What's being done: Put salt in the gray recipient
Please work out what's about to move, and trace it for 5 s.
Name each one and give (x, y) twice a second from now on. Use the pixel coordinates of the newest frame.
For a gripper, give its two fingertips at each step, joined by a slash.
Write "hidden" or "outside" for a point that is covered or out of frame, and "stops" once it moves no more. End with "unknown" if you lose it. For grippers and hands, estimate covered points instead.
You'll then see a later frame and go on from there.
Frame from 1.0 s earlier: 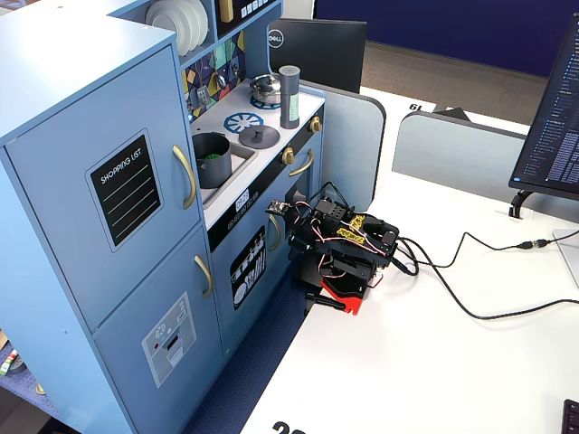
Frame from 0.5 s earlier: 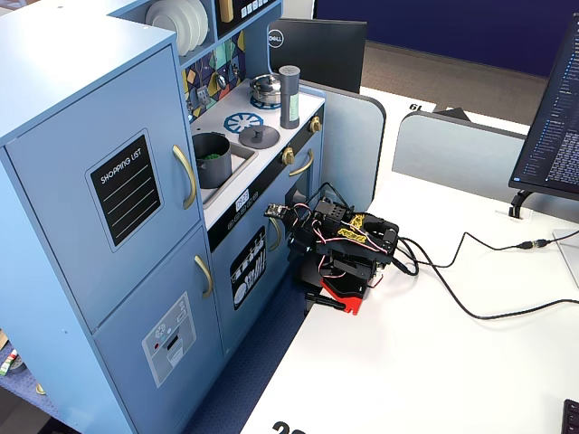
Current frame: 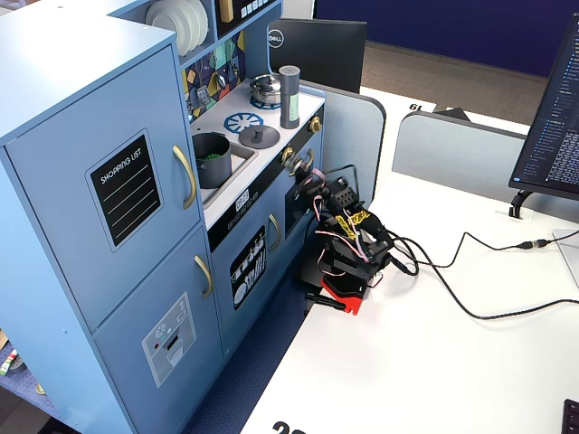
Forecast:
gray salt shaker with green label: (289, 97) (289, 97) (289, 97) (289, 97) (280, 88) (255, 92) (222, 106) (200, 119) (199, 120) (199, 122) (214, 98)
black robot gripper: (294, 199)/(299, 199) (290, 138)/(308, 135) (280, 114)/(305, 111) (269, 100)/(299, 98) (263, 83)/(287, 85) (242, 82)/(258, 91) (210, 91)/(220, 110) (190, 103)/(194, 129) (189, 105)/(193, 131) (189, 108)/(193, 133) (206, 83)/(214, 103)

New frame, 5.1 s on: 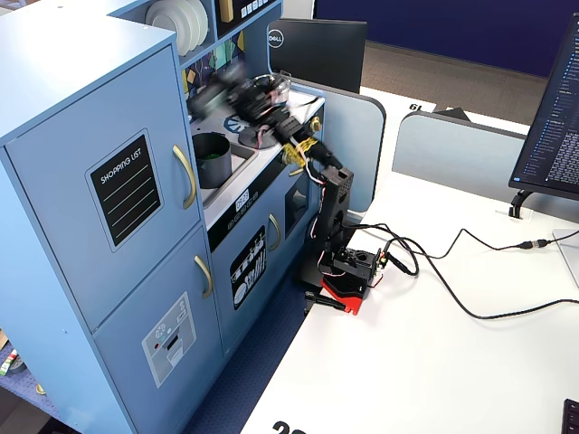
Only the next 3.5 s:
gray salt shaker with green label: (217, 91) (275, 72) (283, 86) (285, 94) stops
black robot gripper: (210, 77)/(220, 96) (262, 65)/(282, 70) (268, 83)/(290, 81) (269, 91)/(292, 90) (270, 133)/(287, 132) (270, 184)/(280, 184) (279, 218)/(286, 218) (288, 252)/(292, 253)

